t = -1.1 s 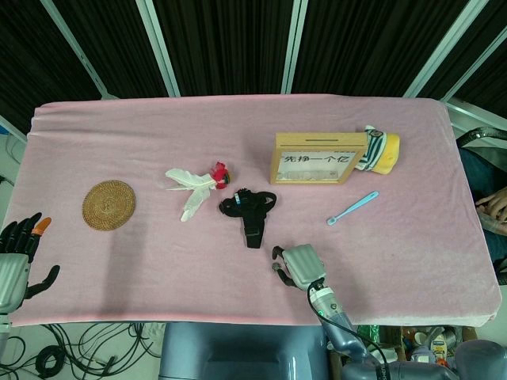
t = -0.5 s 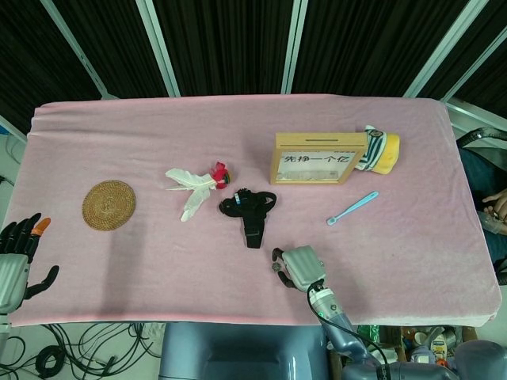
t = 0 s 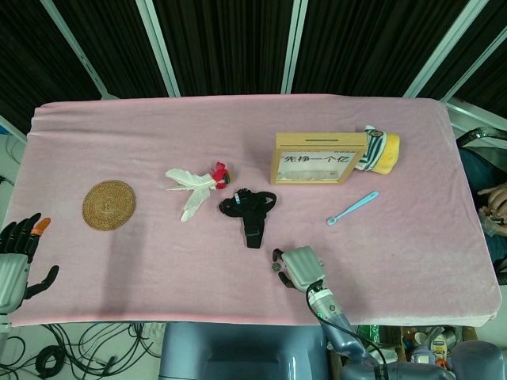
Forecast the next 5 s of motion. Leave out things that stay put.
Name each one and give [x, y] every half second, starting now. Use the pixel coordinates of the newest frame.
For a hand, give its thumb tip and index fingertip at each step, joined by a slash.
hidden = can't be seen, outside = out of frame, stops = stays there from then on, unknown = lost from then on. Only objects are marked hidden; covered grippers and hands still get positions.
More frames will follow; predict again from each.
silver coin: [276, 267] [276, 267] [276, 267] [276, 267] [276, 267] [276, 267] [276, 268] [277, 267] [277, 267] [277, 260] [294, 223]
right robot hand: [280, 273]/[275, 260] [280, 275]/[275, 263] [280, 275]/[275, 265] [280, 275]/[275, 264] [278, 275]/[275, 267] [277, 272]/[275, 267] [276, 270]/[275, 266] [276, 269]/[275, 265] [276, 268]/[275, 265] [275, 262]/[274, 259] [292, 226]/[291, 222]

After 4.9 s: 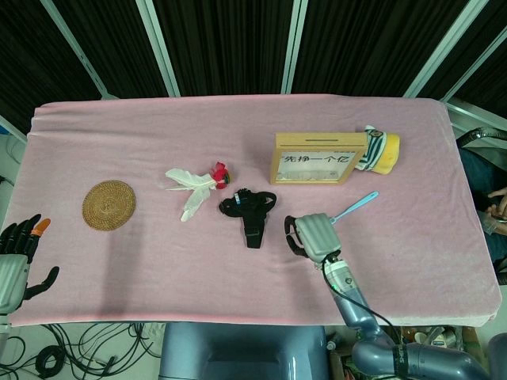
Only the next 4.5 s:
silver coin: [291, 234] [308, 178] [311, 132] [318, 131] [325, 133] [329, 135] [329, 138] [325, 146] [301, 173] hidden
right robot hand: [289, 237]/[288, 233] [305, 181]/[304, 177] [308, 135]/[307, 131] [316, 133]/[315, 129] [322, 136]/[322, 132] [326, 138]/[326, 134] [327, 140]/[327, 136] [329, 142]/[328, 132] [334, 148]/[328, 114] [344, 169]/[339, 127]

